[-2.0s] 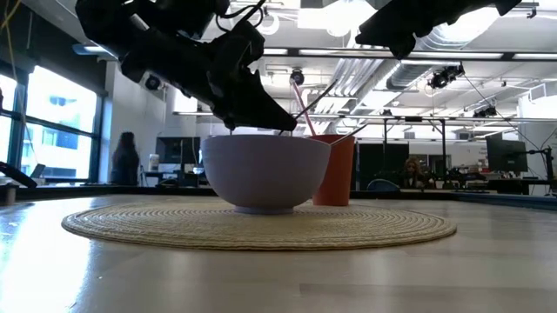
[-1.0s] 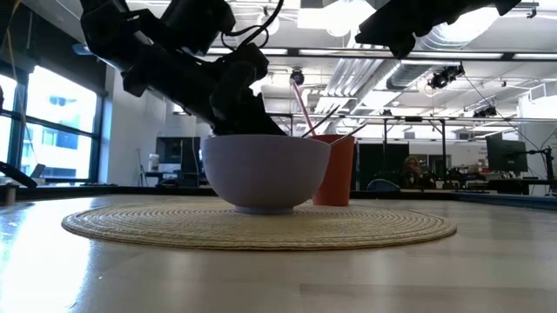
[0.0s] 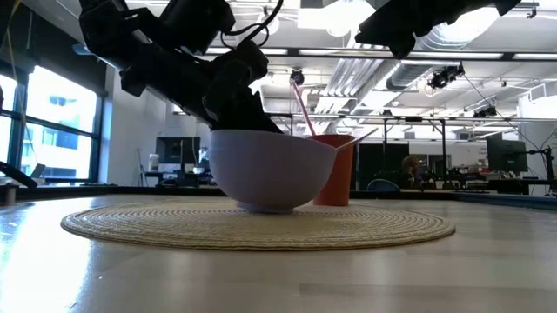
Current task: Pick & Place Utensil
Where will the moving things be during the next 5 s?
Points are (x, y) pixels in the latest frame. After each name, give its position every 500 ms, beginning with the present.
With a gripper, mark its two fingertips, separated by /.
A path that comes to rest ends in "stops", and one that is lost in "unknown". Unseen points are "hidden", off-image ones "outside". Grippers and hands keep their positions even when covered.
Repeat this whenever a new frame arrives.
robot's left gripper: (290, 148)/(291, 146) (290, 148)/(291, 146) (281, 99)/(281, 97) (239, 68)/(238, 65) (200, 39)/(199, 36) (174, 24)/(172, 20) (157, 25)/(155, 21) (145, 22)/(143, 18) (146, 26)/(144, 22) (146, 36)/(145, 32) (146, 40)/(145, 36)
robot's right gripper: (358, 29)/(355, 38) (358, 29)/(355, 38) (359, 30)/(356, 39) (359, 30)/(356, 40) (358, 29)/(355, 39) (357, 28)/(355, 37) (360, 10)/(358, 16) outside/(386, 0) outside (425, 9)/(425, 9) (442, 12)/(441, 13)

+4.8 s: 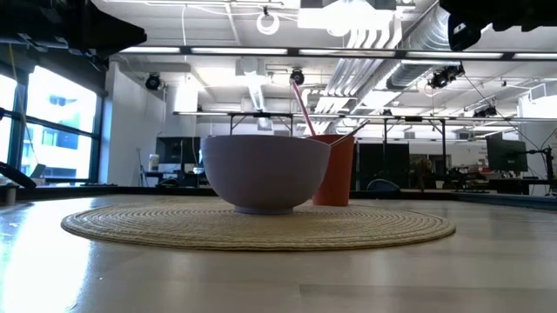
robot's left gripper: (146, 37)/(145, 34) (146, 44)/(144, 40) (146, 45)/(144, 41) (145, 50)/(144, 47) (148, 65)/(146, 62) (144, 71)/(141, 67) (146, 80)/(144, 77) (146, 81)/(144, 78) stops
robot's right gripper: (440, 2)/(440, 3) (448, 20)/(447, 20) (456, 40)/(456, 40) (448, 64)/(448, 64) (443, 68)/(443, 69) stops

